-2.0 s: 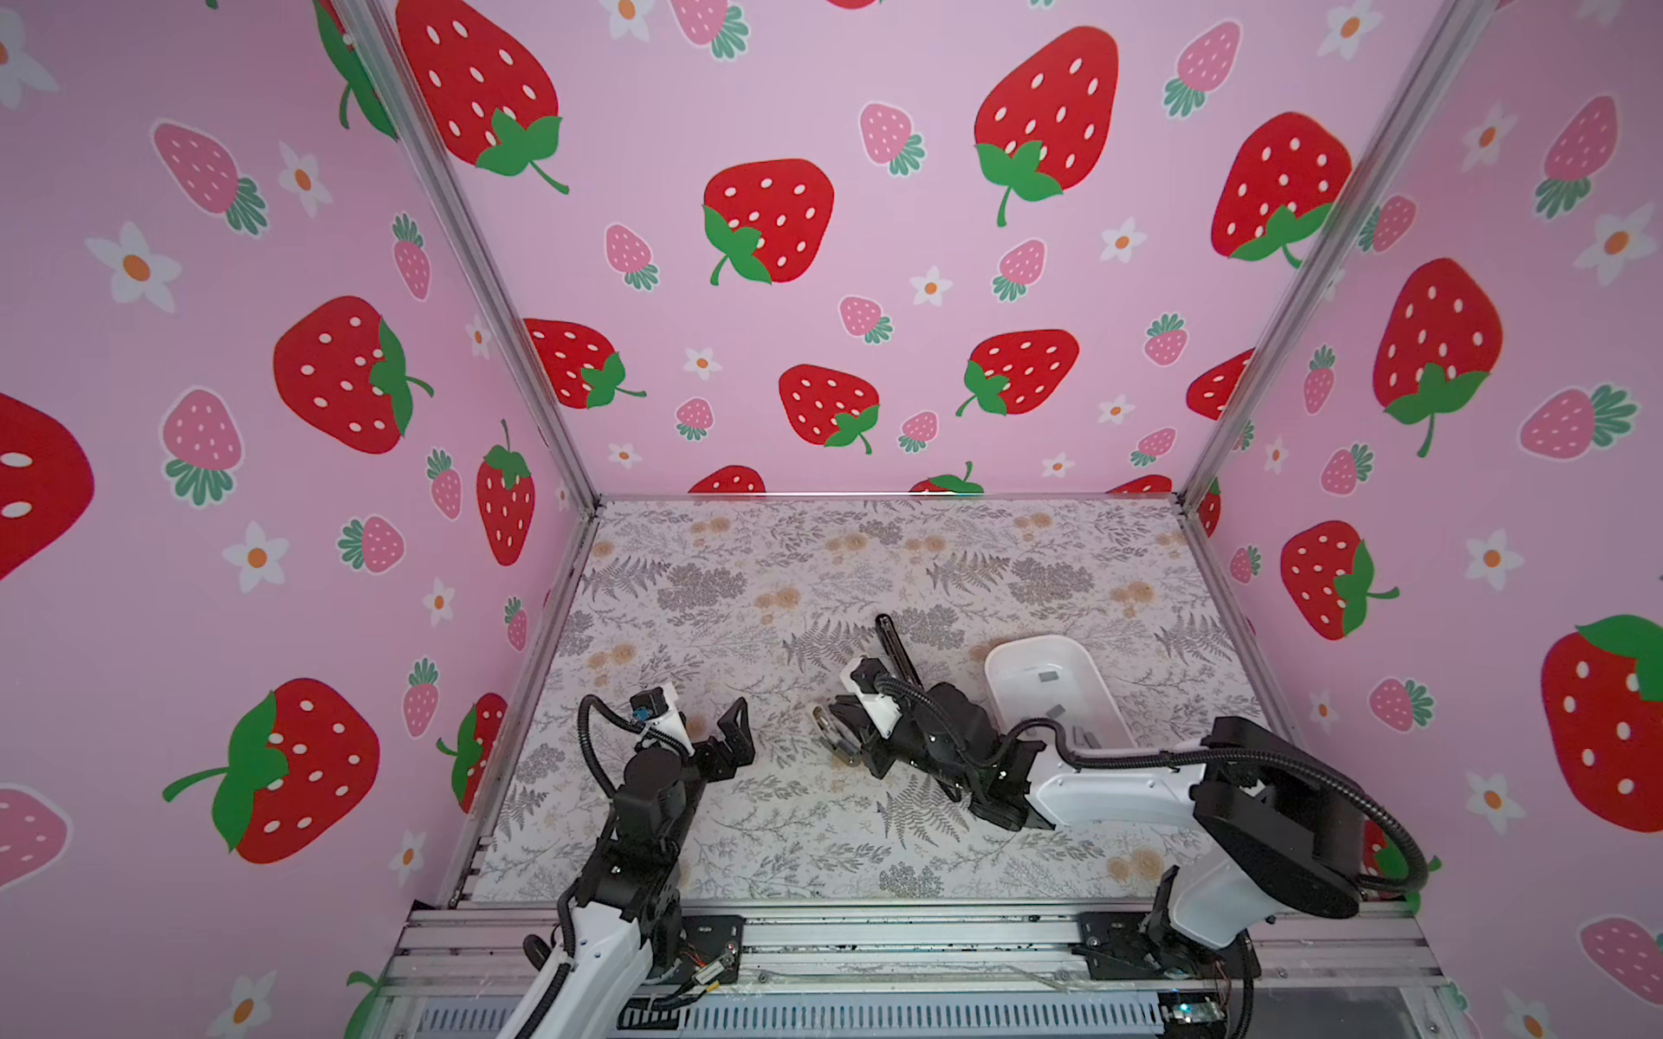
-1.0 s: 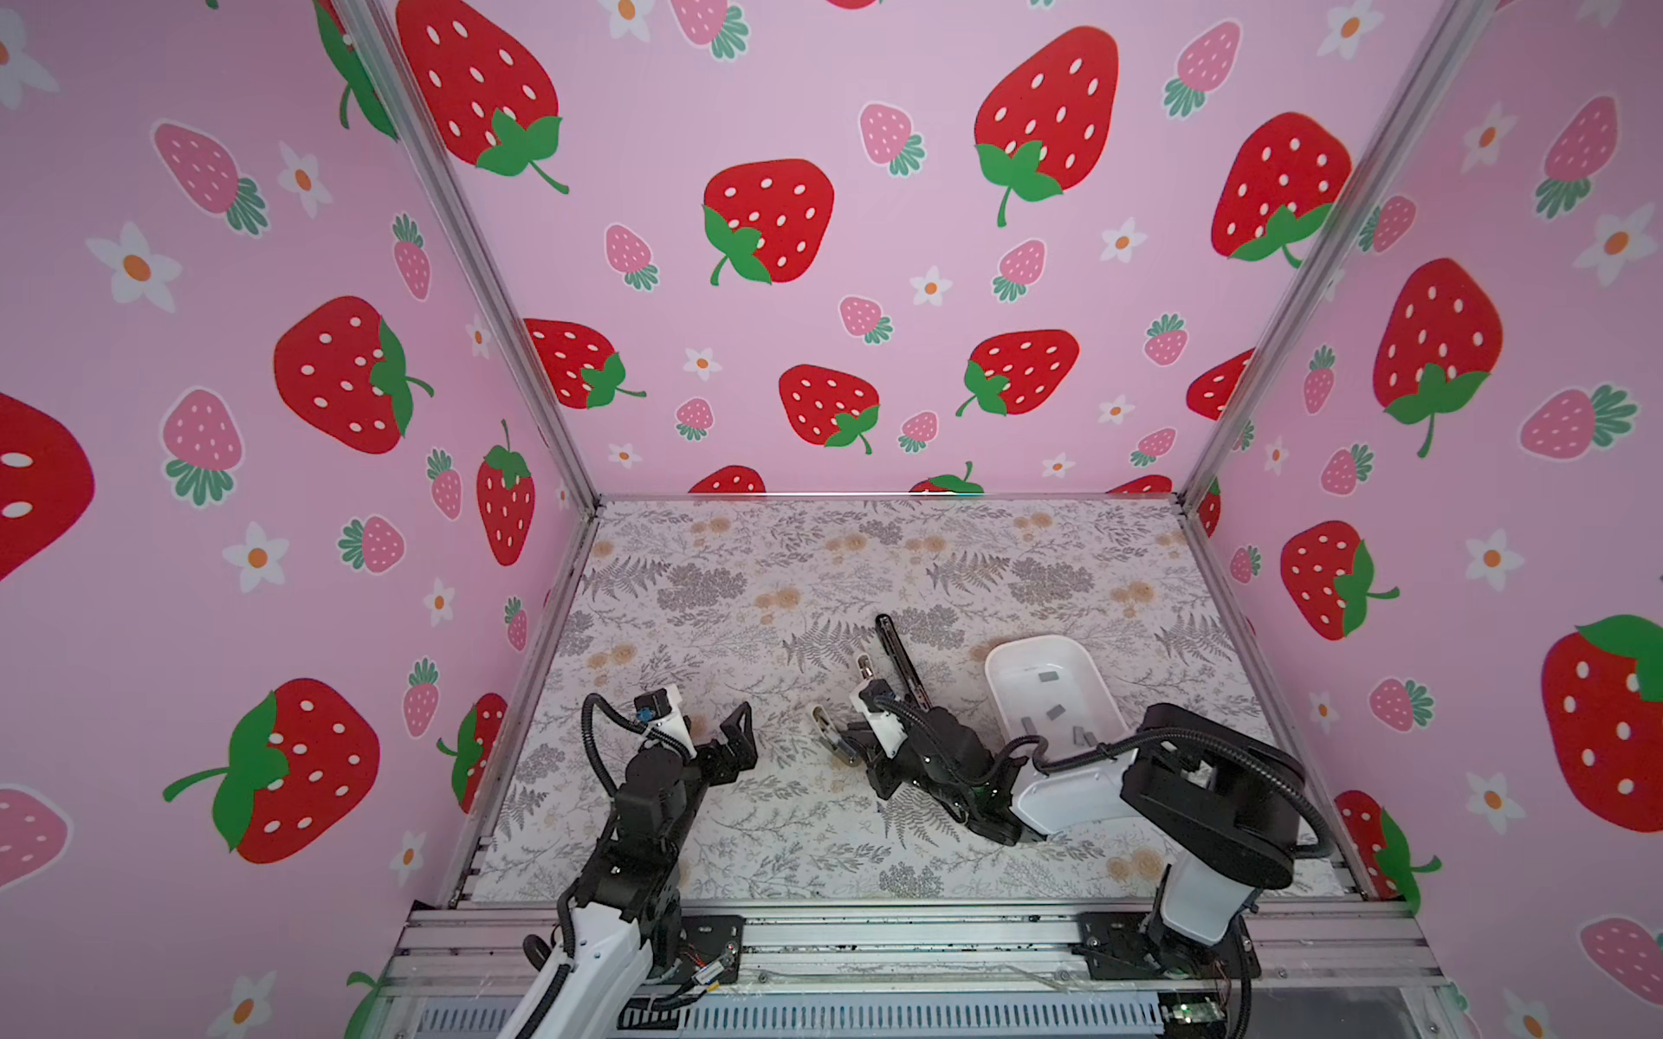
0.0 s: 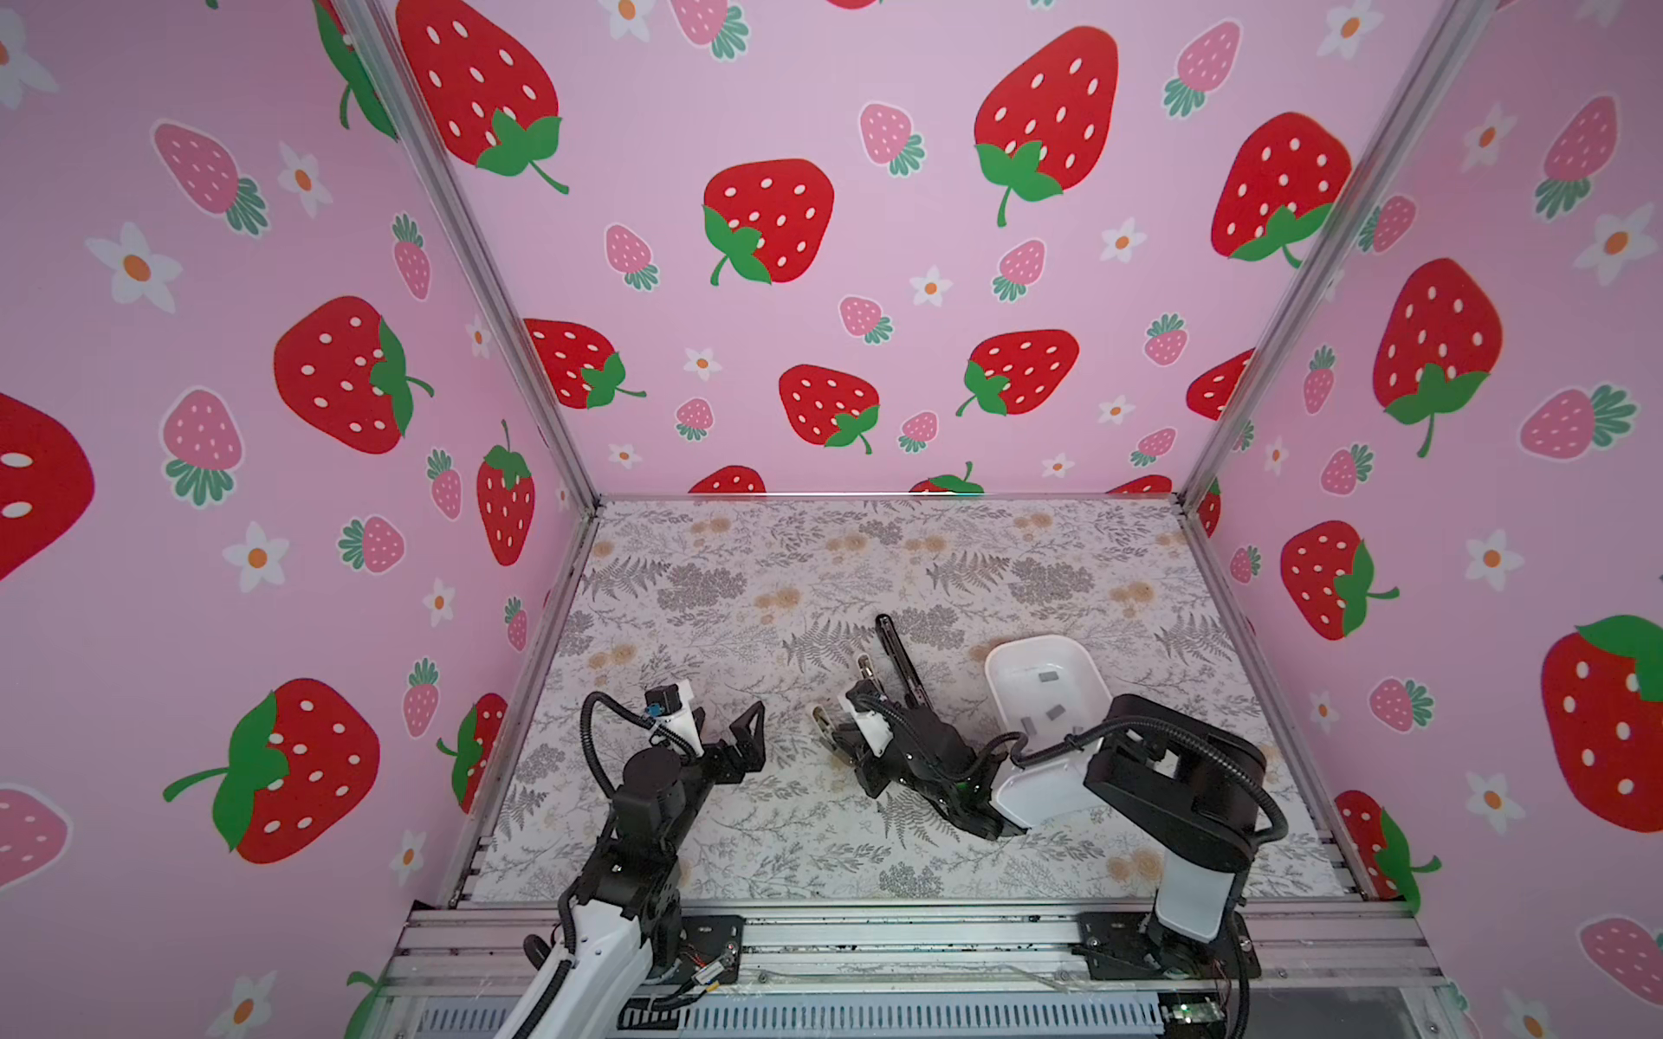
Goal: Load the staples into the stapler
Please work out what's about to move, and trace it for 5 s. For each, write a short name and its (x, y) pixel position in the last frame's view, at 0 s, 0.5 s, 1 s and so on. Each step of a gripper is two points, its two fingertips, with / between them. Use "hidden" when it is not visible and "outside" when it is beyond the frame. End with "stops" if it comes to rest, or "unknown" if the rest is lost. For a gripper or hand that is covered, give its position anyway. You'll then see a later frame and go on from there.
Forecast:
robot's right gripper: (834, 735)/(838, 730) (831, 735)/(836, 730) (830, 733)/(834, 728) (833, 736)/(837, 731) (834, 739)/(838, 734) (838, 742)/(843, 738) (838, 748)/(848, 738) (841, 746)/(854, 734) (835, 736)/(847, 724) (839, 740)/(851, 729) (843, 722)/(866, 703)

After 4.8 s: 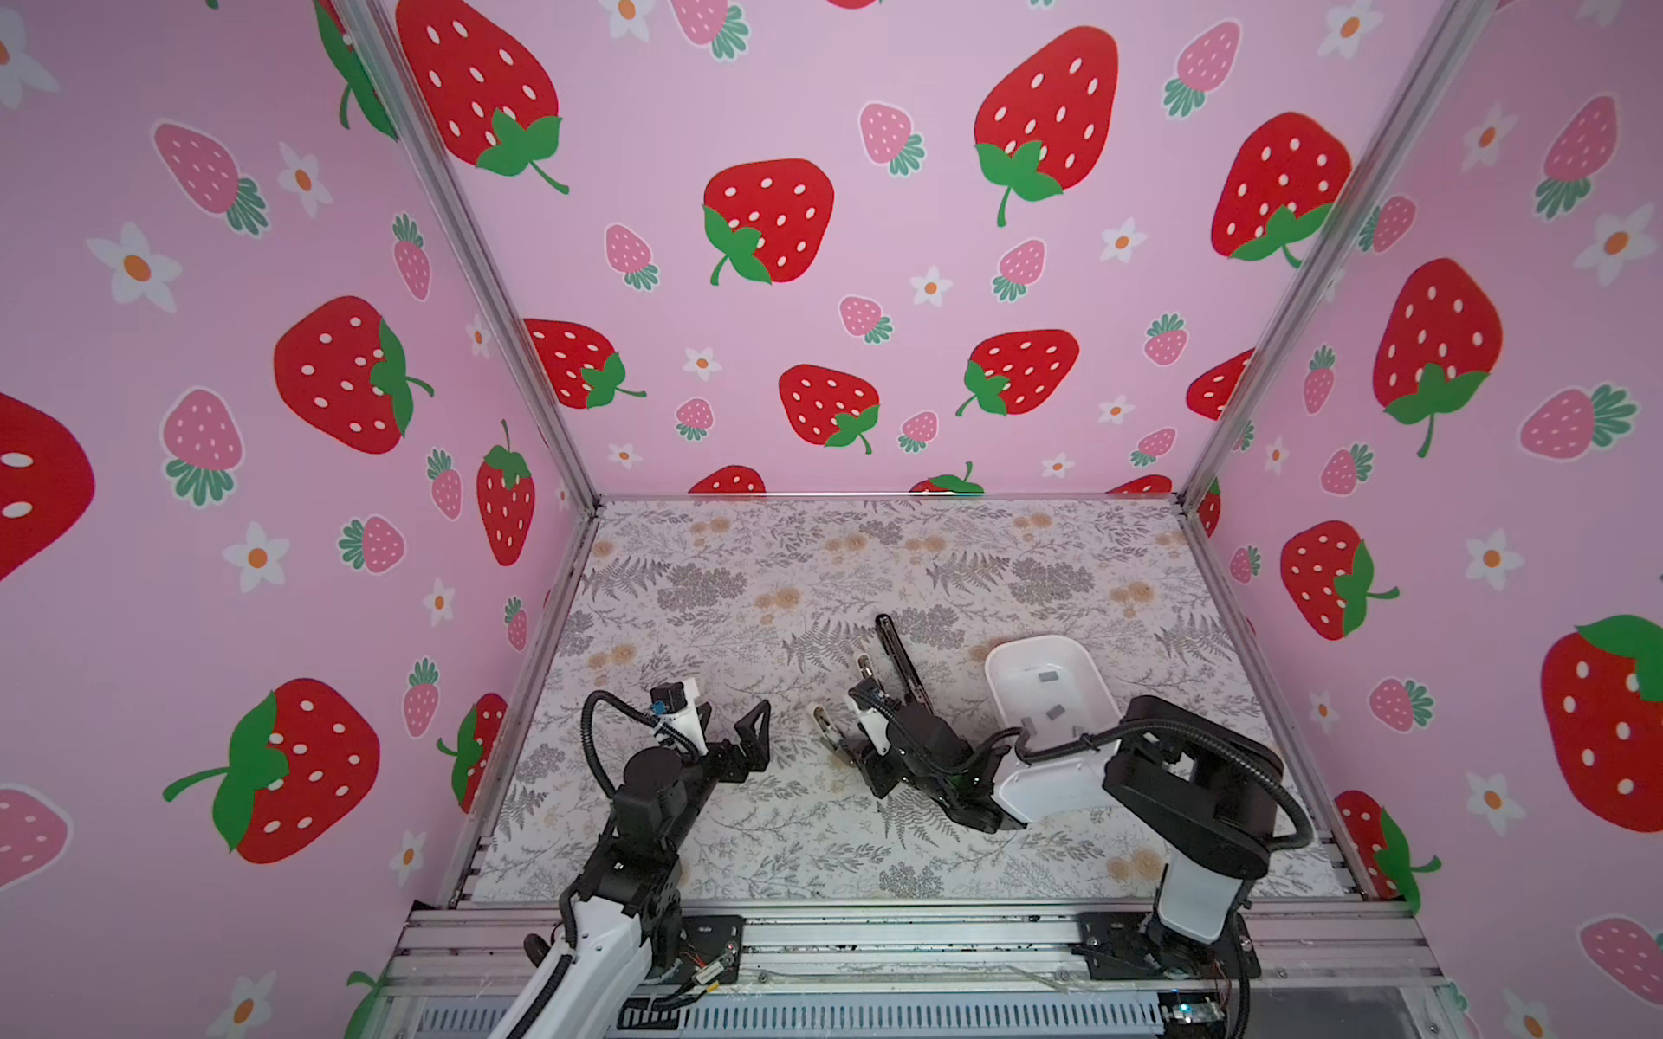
robot's left gripper: (711, 702)/(766, 704) (731, 618)/(787, 625) (739, 616)/(795, 636) (734, 619)/(789, 637) (720, 617)/(777, 636) (689, 553)/(747, 561) (713, 568)/(766, 573) (709, 570)/(765, 577) (723, 575)/(776, 581) stops
robot's right gripper: (842, 742)/(859, 727) (884, 692)/(910, 677) (1000, 641)/(1024, 643) (1043, 660)/(1065, 669) (1047, 668)/(1068, 678) (1043, 676)/(1063, 686) (1035, 662)/(1054, 670) (1041, 663)/(1052, 666) (1039, 665)/(1046, 667) (1032, 677)/(1039, 678) (1029, 674)/(1036, 675)

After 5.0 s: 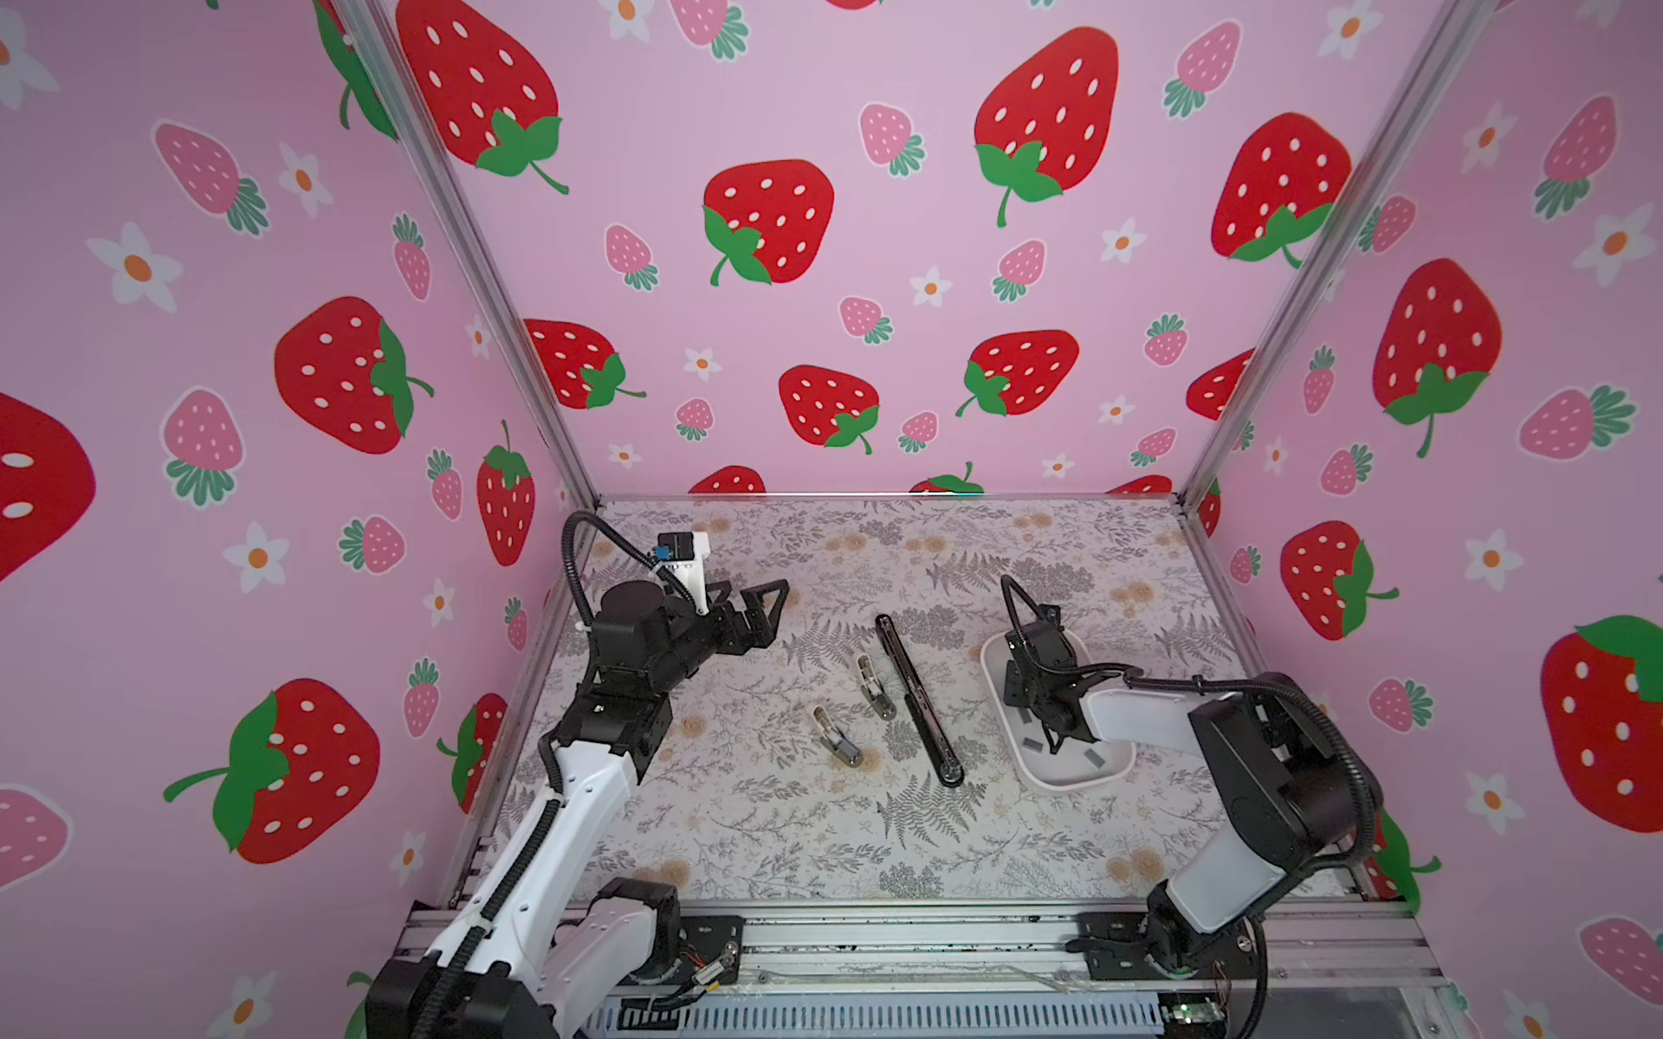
small staple strip: hidden hidden hidden hidden hidden (931, 671) (884, 677) stops
robot's left gripper: (733, 581)/(787, 587) (732, 578)/(786, 586) (732, 577)/(786, 586) (733, 577)/(787, 586) (764, 579)/(814, 589) (797, 593)/(842, 606) stops
robot's right gripper: (1029, 674)/(1036, 675) (1028, 673)/(1040, 675) (1029, 677)/(1041, 678) (1032, 678)/(1039, 679) (1026, 646)/(1033, 646) (919, 682)/(924, 679) (881, 680)/(886, 676) stops

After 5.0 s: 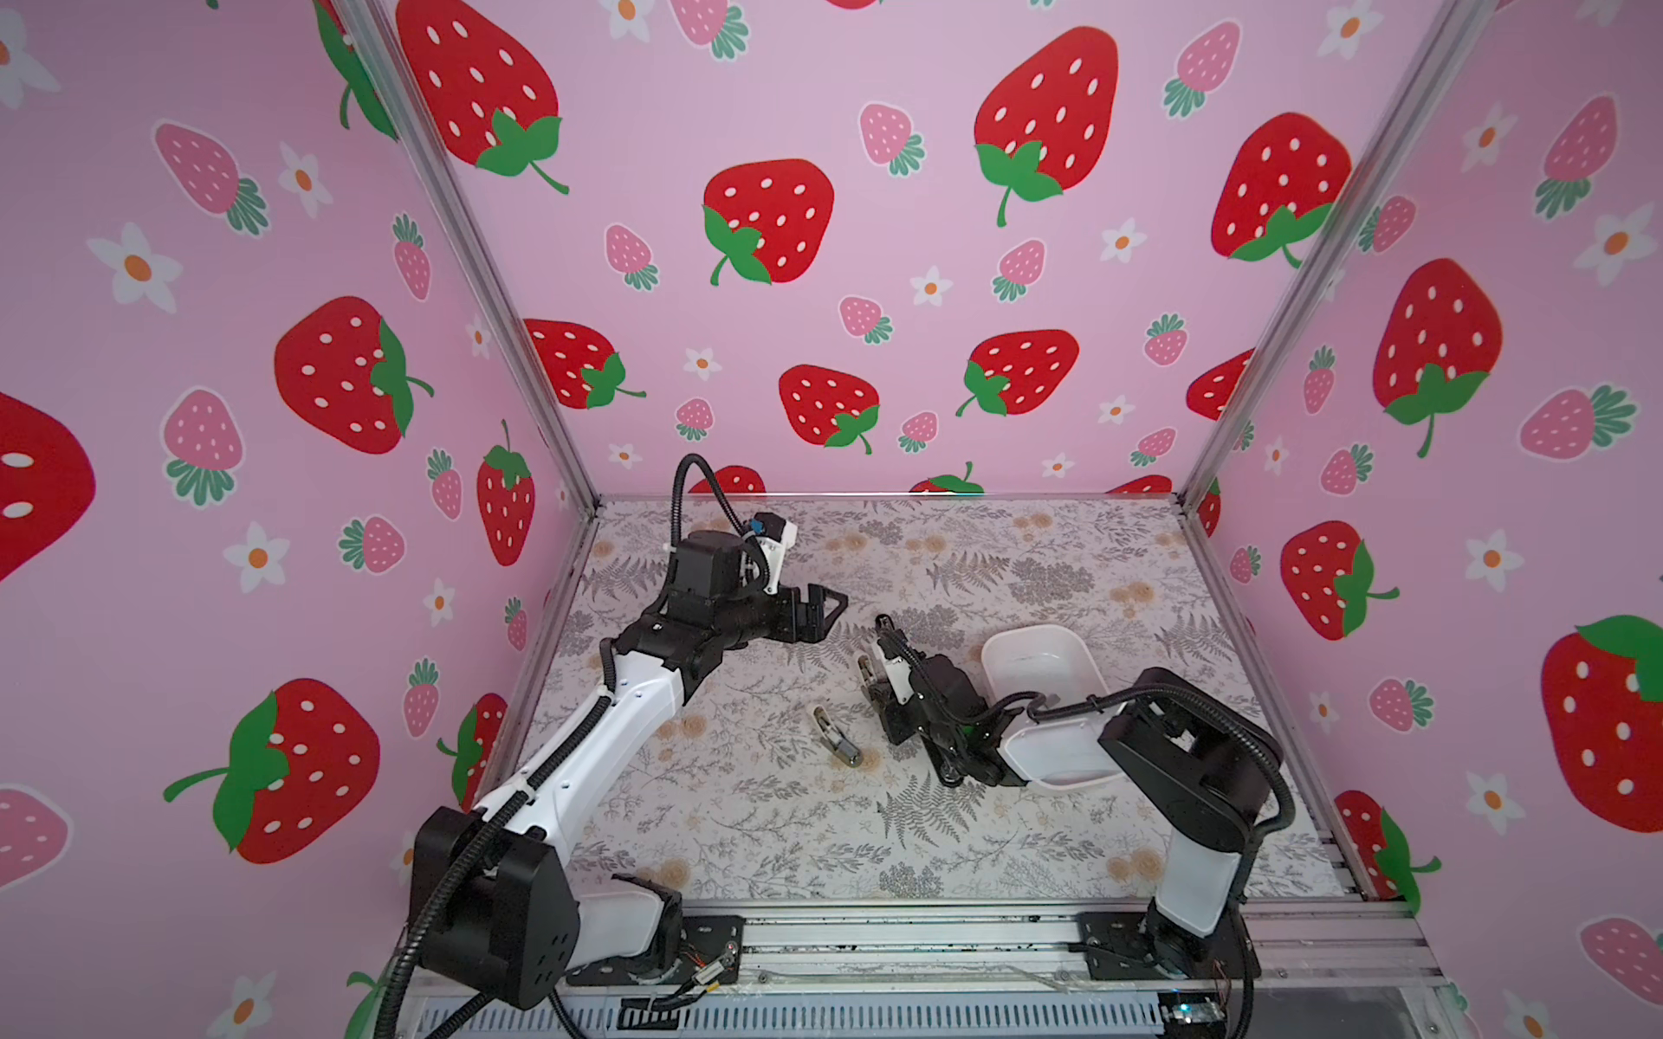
robot's right gripper: (872, 688)/(877, 685) (872, 689)/(877, 686) (872, 688)/(877, 685) (873, 689)/(878, 686) (876, 696)/(881, 693) (876, 698)/(885, 692) (883, 691)/(895, 684) (984, 639)/(1001, 638) (1055, 676)/(1070, 680) (1048, 695)/(1067, 702) (1039, 698)/(1059, 706)

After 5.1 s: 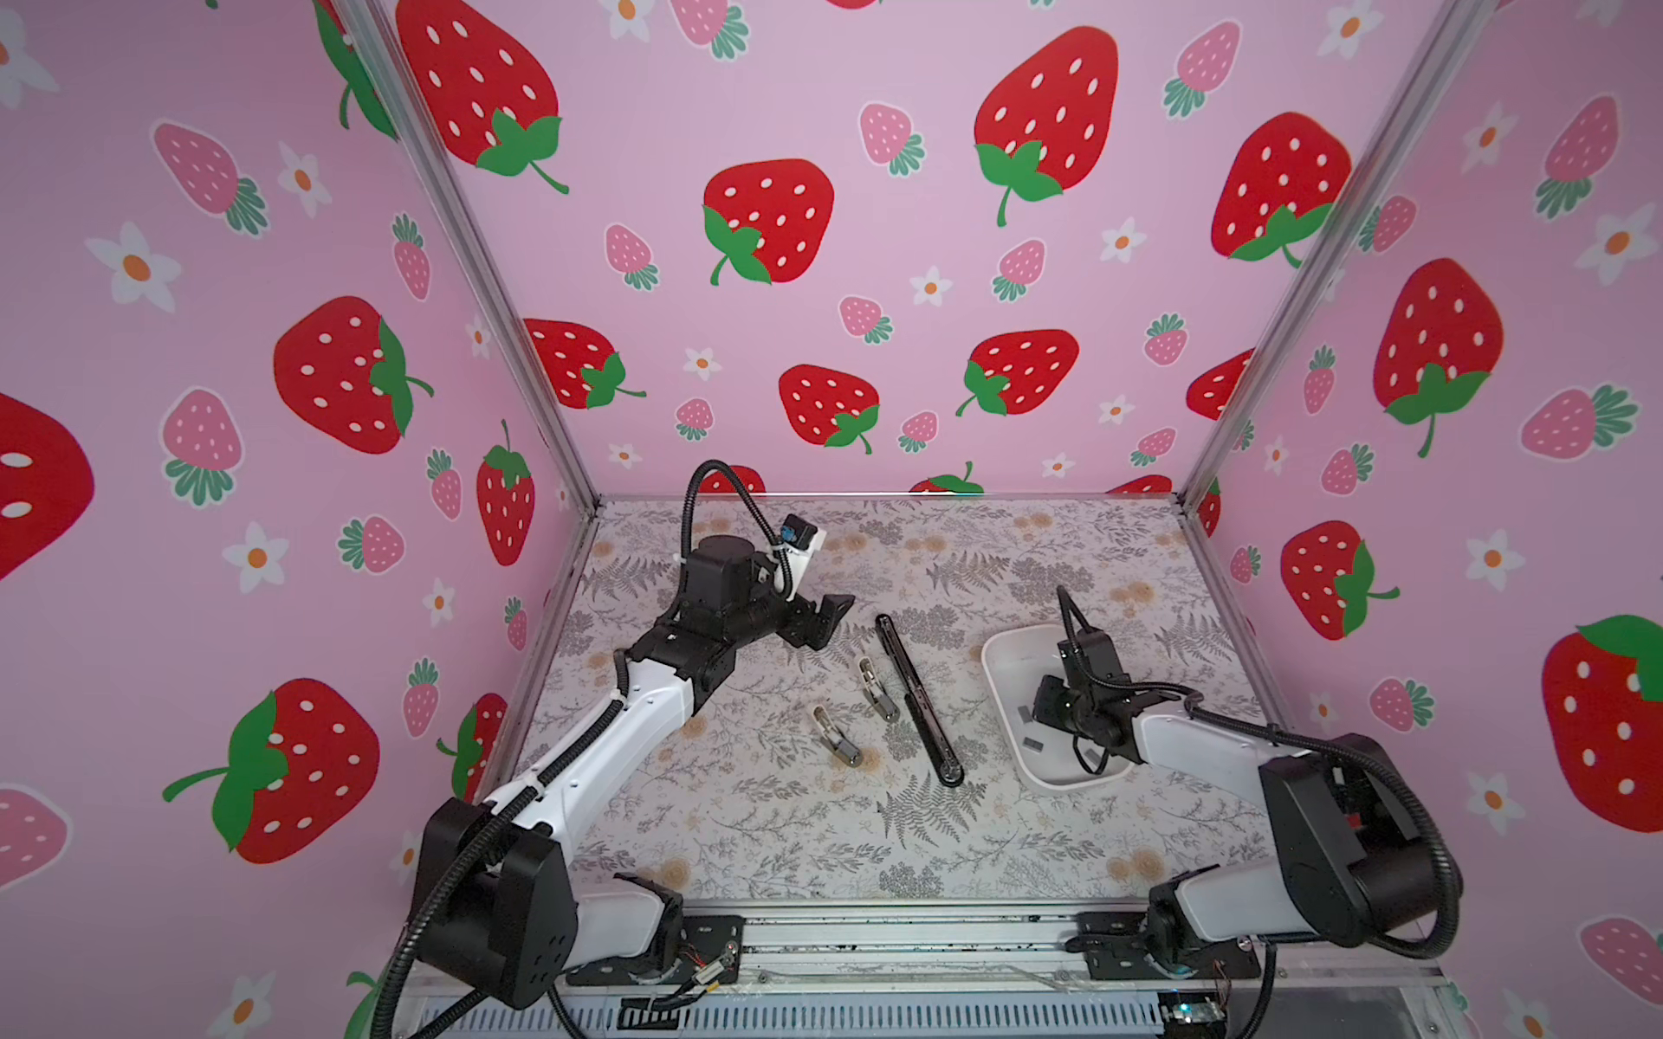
small staple strip: hidden hidden hidden hidden (1008, 665) (971, 673) (938, 687) (931, 699) stops
robot's right gripper: (1038, 698)/(1059, 705) (1035, 687)/(1051, 691) (1040, 692)/(1050, 694) (1040, 691)/(1047, 692) (1031, 659)/(1038, 659) (968, 667)/(974, 666) (933, 692)/(939, 689) (928, 706)/(933, 702) stops

